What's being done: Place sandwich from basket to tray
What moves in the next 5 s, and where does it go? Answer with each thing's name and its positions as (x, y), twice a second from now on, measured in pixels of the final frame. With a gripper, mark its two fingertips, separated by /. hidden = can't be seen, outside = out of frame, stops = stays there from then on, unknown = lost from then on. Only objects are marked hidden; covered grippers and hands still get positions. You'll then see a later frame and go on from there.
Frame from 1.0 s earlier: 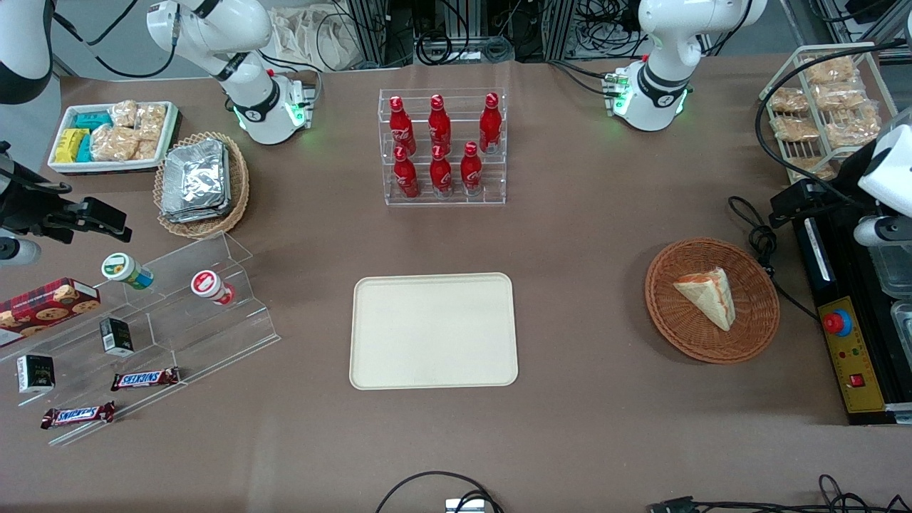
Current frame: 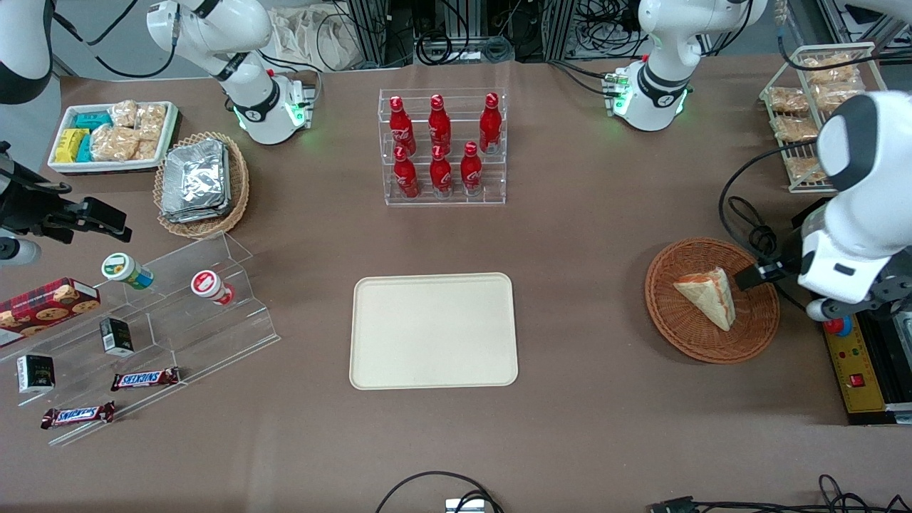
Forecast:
triangular wrapped sandwich: (710, 296) (710, 296) (710, 296) (710, 296) (710, 296) (710, 297) (705, 300) (691, 301) (660, 306) (608, 317) (553, 326)
gripper: (742, 284)/(789, 268) (719, 298)/(756, 275) (702, 298)/(732, 274) (708, 296)/(735, 271) (698, 297)/(723, 272) (694, 297)/(715, 274) (702, 292)/(712, 284) (696, 281)/(706, 279) (658, 276)/(669, 277) (605, 289)/(617, 290) (549, 303)/(560, 304)

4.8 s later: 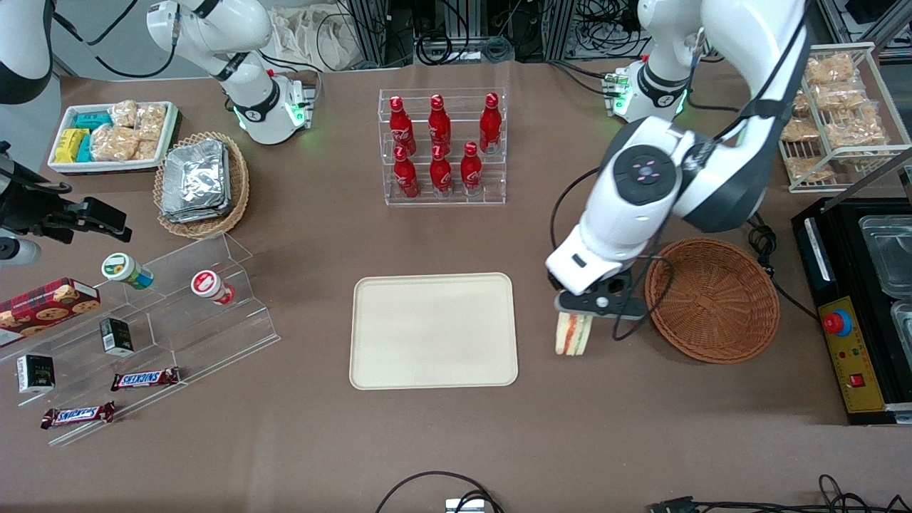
triangular wrapped sandwich: (574, 323) (532, 329) (497, 332) (483, 330) (480, 326) stops
gripper: (573, 295)/(585, 296) (518, 308)/(529, 308) (492, 310)/(502, 310) (481, 312)/(491, 312) (478, 309)/(488, 309) (468, 307)/(497, 308) (470, 321)/(510, 317) (518, 341)/(563, 327) (606, 360)/(654, 340) (692, 351)/(747, 334) (736, 335)/(794, 322)

